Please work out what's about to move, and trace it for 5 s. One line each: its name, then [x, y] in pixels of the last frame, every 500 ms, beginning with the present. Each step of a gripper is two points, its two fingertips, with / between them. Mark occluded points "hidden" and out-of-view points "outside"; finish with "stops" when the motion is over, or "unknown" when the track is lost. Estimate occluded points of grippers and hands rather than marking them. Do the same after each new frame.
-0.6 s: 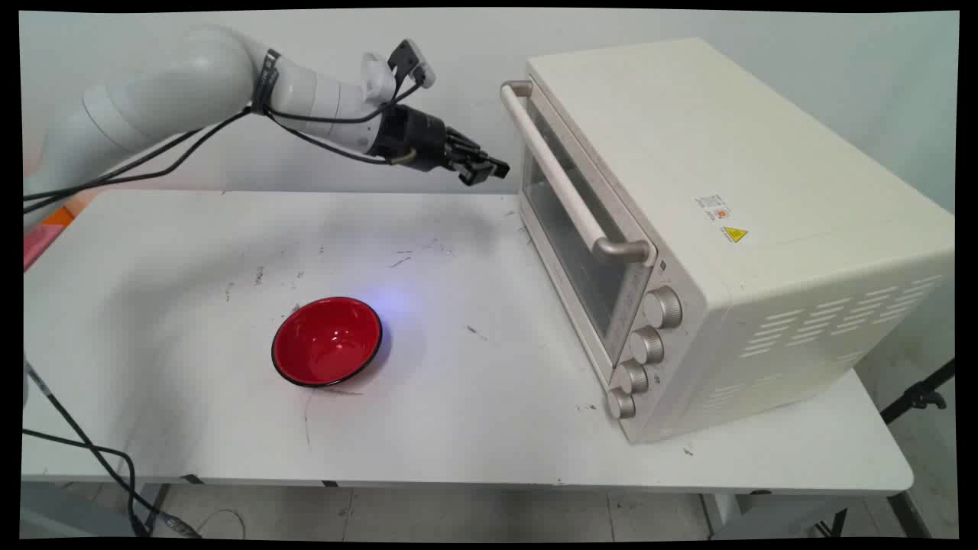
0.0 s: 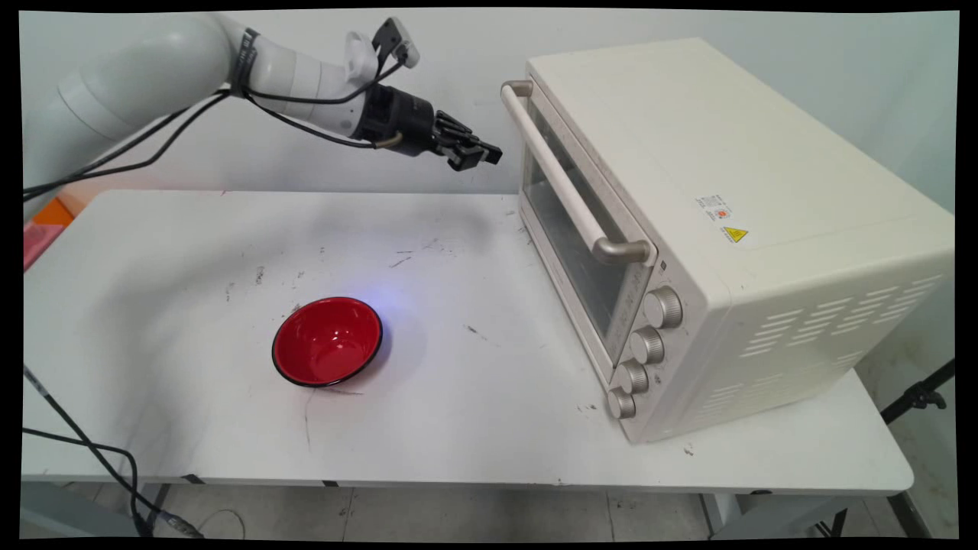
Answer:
black robot gripper: [481, 159]/[498, 154] [477, 157]/[481, 142] [473, 156]/[463, 130] [471, 152]/[452, 118] [482, 143]/[463, 106] [504, 130]/[486, 90] [529, 120]/[518, 92] [547, 121]/[541, 107] [558, 132]/[553, 124] [559, 147]/[554, 139] [549, 156]/[545, 149]

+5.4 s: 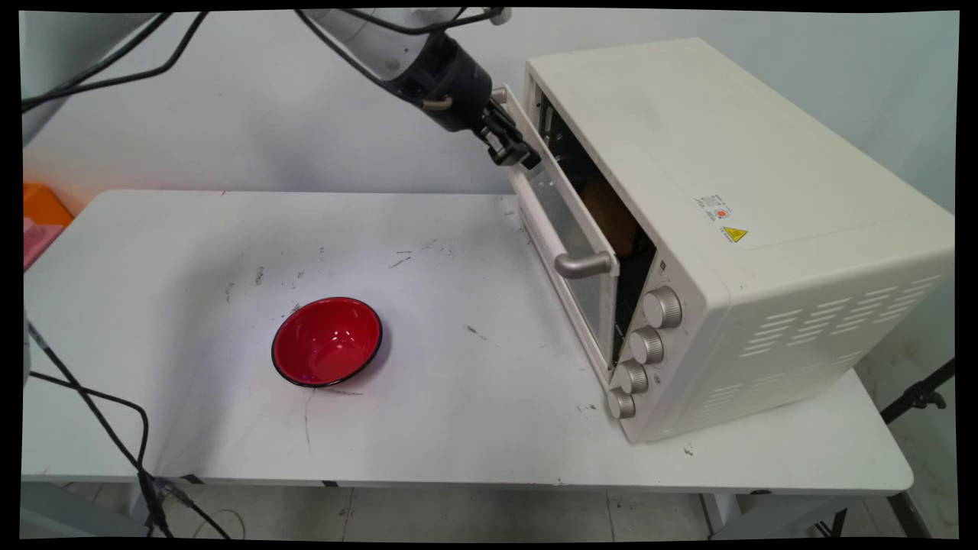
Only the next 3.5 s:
glass oven door with handle: [558, 223] [548, 228] [532, 235] [522, 243] [512, 251] [503, 258] [497, 267] [490, 276]
black robot gripper: [535, 163]/[530, 156] [521, 175]/[517, 168] [503, 191]/[498, 183] [485, 203]/[481, 195] [468, 215]/[464, 207] [453, 227]/[449, 219] [446, 237]/[443, 229] [440, 247]/[437, 240]

